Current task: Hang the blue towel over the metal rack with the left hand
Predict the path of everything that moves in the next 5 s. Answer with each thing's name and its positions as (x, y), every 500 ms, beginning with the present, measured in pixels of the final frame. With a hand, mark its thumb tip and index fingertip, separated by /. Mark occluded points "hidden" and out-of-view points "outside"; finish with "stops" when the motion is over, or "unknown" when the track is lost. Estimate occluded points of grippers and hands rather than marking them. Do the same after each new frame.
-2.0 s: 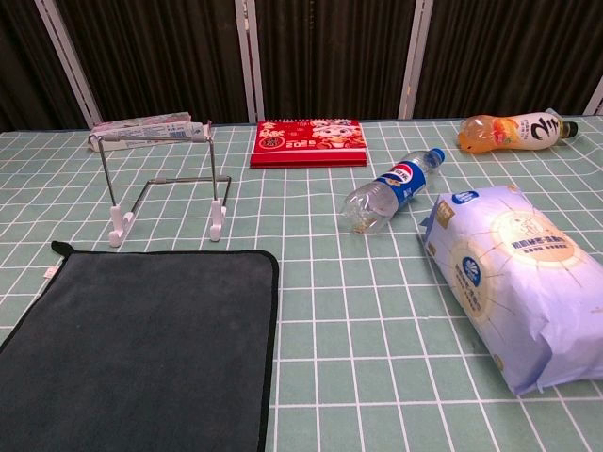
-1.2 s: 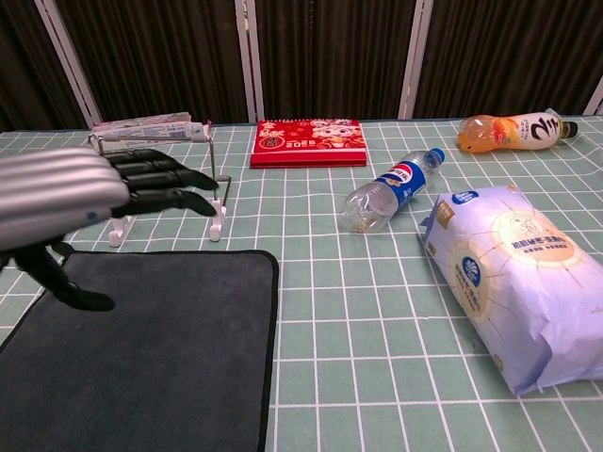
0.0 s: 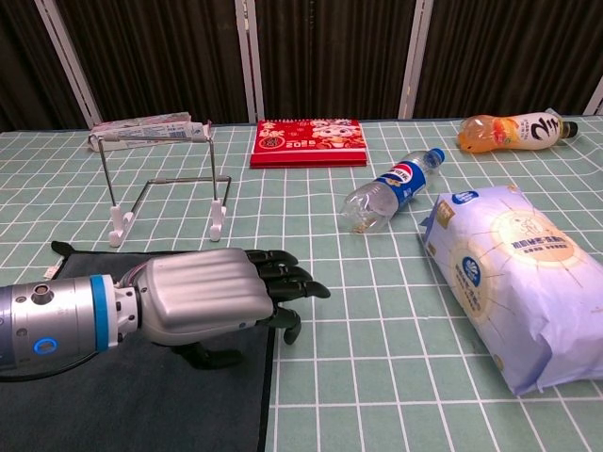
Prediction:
blue and dark gray towel: (138, 354) (137, 354) (136, 354) (134, 354) (130, 354) (119, 352) (106, 349) (91, 348) (80, 346) (74, 345) (71, 345)
left robot hand: (240, 357)/(288, 342) (242, 357)/(280, 345) (242, 355)/(263, 348) (243, 350)/(252, 347) (235, 342)/(243, 340) (200, 331)/(209, 328) (142, 338)/(149, 335) (77, 335)/(86, 333) (36, 343)/(44, 340) (18, 337)/(27, 336) (5, 338)/(12, 336)

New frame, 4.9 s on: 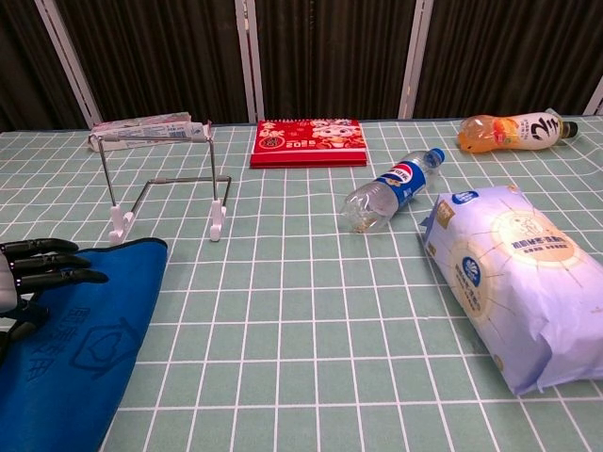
left robot hand: (7, 338)/(14, 336) (1, 339)/(5, 337) (0, 339)/(1, 337) (0, 343)/(52, 302) (9, 355)/(62, 294) (2, 392)/(41, 331) (0, 408)/(59, 351) (5, 410)/(78, 358) (1, 414)/(66, 365) (0, 416)/(55, 365) (0, 423)/(70, 374)

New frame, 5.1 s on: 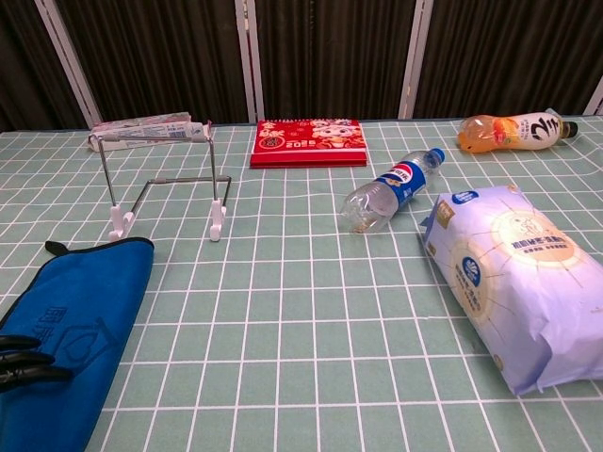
left robot hand: (0, 424)/(73, 375) (0, 422)/(72, 369) (0, 422)/(69, 368) (0, 423)/(57, 372) (0, 424)/(37, 377) (0, 358)/(31, 300) (8, 283)/(65, 199) (62, 267)/(125, 191) (112, 261)/(155, 218) (125, 259)/(156, 234) (132, 264)/(155, 246)

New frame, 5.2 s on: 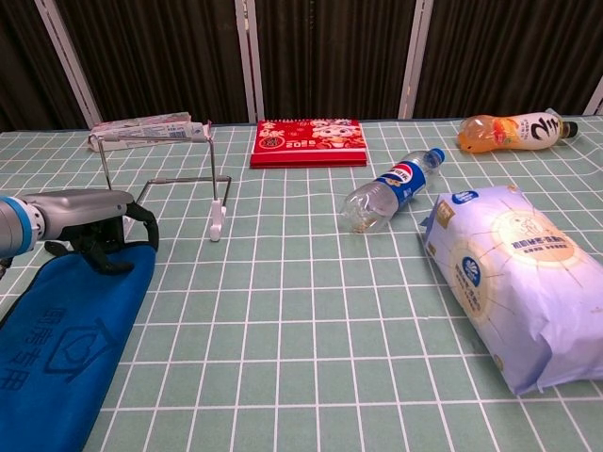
blue and dark gray towel: (66, 346) (66, 346) (65, 345) (64, 344) (67, 322) (79, 235) (126, 162) (147, 128) (141, 122) (143, 131) (148, 153)
left robot hand: (133, 266)/(154, 250) (135, 269)/(156, 252) (129, 264)/(135, 253) (122, 253)/(128, 243) (91, 201)/(100, 188) (52, 106)/(62, 93) (89, 50)/(97, 37) (111, 12)/(120, 1) (109, 14)/(118, 2) (132, 17)/(141, 6) (157, 49)/(168, 35)

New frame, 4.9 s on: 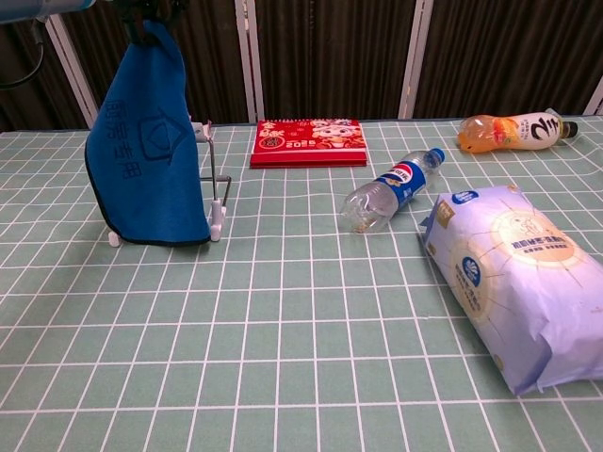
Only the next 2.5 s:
blue and dark gray towel: (148, 150) (148, 166) (147, 175) stops
left robot hand: (154, 40)/(165, 26) (170, 85)/(181, 72) (171, 116)/(192, 86) (160, 122)/(189, 60) (145, 91)/(150, 43) outside

